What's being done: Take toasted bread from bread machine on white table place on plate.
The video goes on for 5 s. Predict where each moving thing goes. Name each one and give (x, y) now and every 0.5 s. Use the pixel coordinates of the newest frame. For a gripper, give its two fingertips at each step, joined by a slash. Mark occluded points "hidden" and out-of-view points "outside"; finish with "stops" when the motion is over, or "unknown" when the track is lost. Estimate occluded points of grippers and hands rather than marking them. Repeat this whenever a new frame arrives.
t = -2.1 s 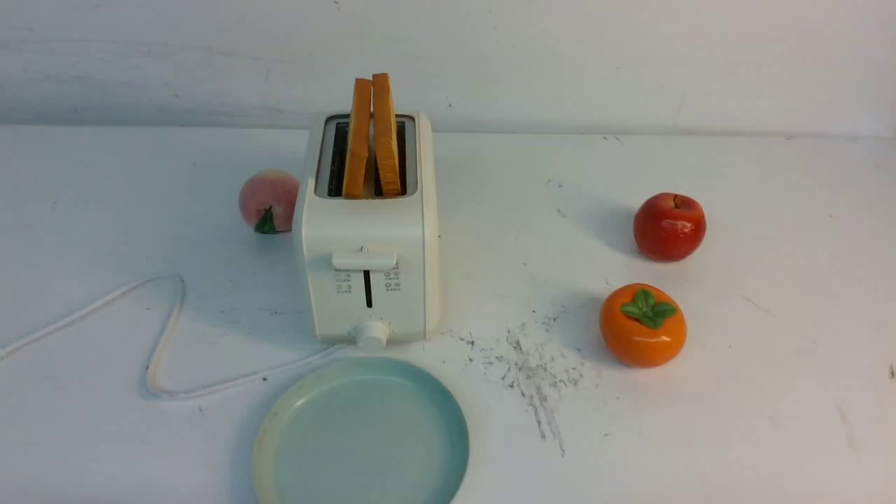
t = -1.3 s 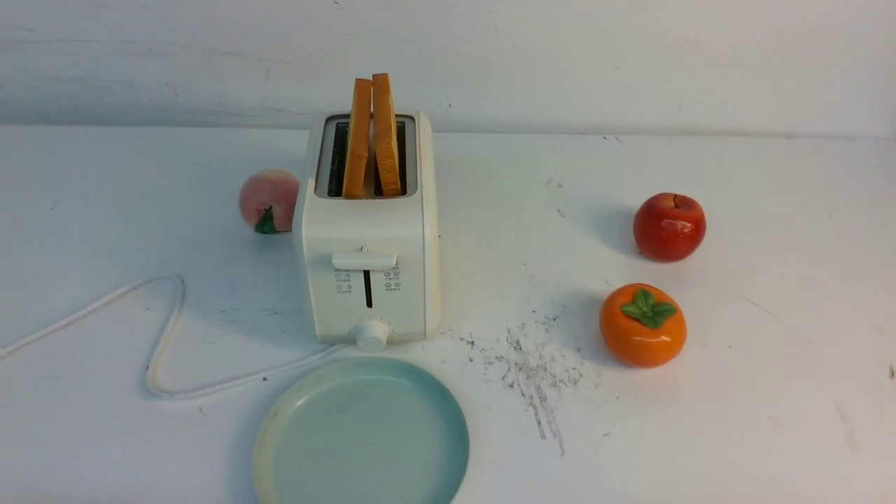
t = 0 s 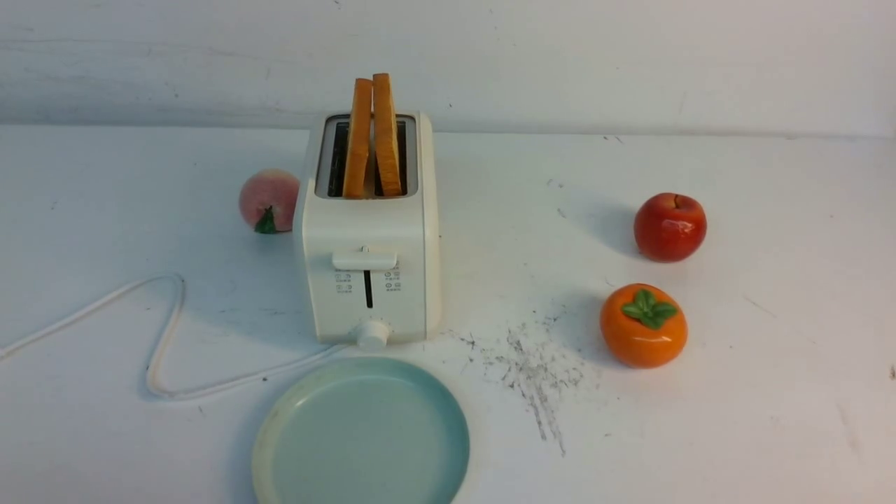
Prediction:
toast slice: (357, 146) (357, 146) (357, 146) (357, 146) (355, 145) (344, 144) (331, 107) (330, 211) (365, 399) (396, 422) (393, 438)
light green plate: (361, 441) (361, 441) (361, 441) (361, 441) (361, 441) (361, 441) (361, 441) (361, 441) (371, 440) (397, 439) (402, 438)
robot's left gripper: outside outside (27, 374)/(28, 374) (297, 168)/(297, 168) (318, 133)/(367, 132) (338, 158)/(362, 158) (288, 26)/(301, 26) (269, 252)/(282, 253) (342, 390)/(353, 390) (348, 424)/(360, 424) (264, 415)/(311, 426)
robot's right gripper: outside outside (871, 428)/(872, 428) (870, 437)/(873, 437) (870, 450)/(873, 449) (869, 443)/(873, 443) (869, 444)/(874, 443) (868, 445)/(875, 445) (858, 475)/(866, 475) (853, 481)/(862, 480) (793, 372)/(801, 372)

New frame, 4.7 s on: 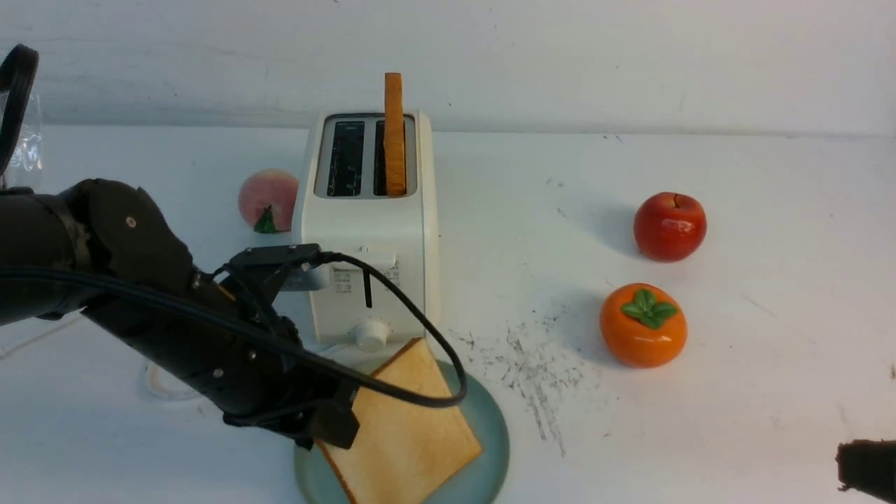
toast slice: (400, 430) (388, 444) (388, 444) (388, 444) (388, 444) (388, 444) (388, 444) (386, 444) (374, 447) (360, 450) (351, 452)
toast slice: (396, 141) (396, 141) (396, 141) (396, 141) (397, 87) (401, 259) (388, 353) (363, 403) (364, 422) (373, 434) (378, 441)
light green plate: (402, 438) (402, 438) (402, 438) (402, 438) (402, 438) (402, 438) (402, 438) (400, 438) (388, 439) (375, 440) (367, 441)
robot's left gripper: (319, 432)/(352, 437) (212, 384)/(243, 389) (21, 319)/(21, 319) outside outside outside outside outside outside outside outside
robot's right gripper: (843, 468)/(853, 468) (719, 292)/(725, 293) (456, 176)/(470, 174) (376, 136)/(433, 132) (405, 103)/(417, 103) (464, 212)/(475, 208) (420, 369)/(430, 366) (393, 394)/(402, 391) (392, 423)/(411, 419) (471, 410)/(516, 402) (711, 209)/(718, 208)

